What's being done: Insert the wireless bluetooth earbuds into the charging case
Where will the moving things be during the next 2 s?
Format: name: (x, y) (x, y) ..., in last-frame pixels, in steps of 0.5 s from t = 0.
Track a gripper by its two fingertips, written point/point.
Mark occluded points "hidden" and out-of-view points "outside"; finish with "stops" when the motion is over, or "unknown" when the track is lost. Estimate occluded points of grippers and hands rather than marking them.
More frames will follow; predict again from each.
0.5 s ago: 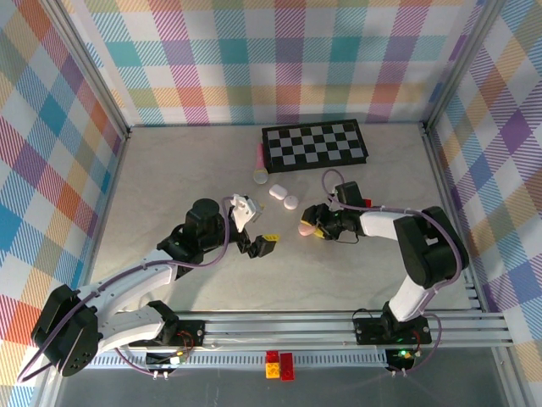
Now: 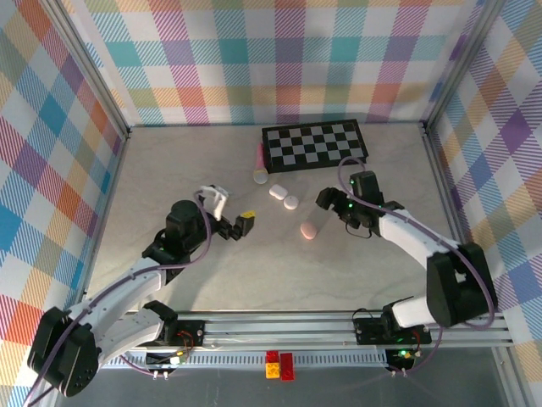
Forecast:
robot's left gripper: (227, 194)/(252, 211) (171, 207)/(201, 208) (171, 209)/(199, 207) (174, 198)/(202, 196) (175, 200)/(203, 198)
robot's right gripper: (321, 201)/(341, 213) (358, 195)/(387, 198) (360, 186)/(389, 186) (356, 198)/(384, 198) (356, 197)/(384, 196)

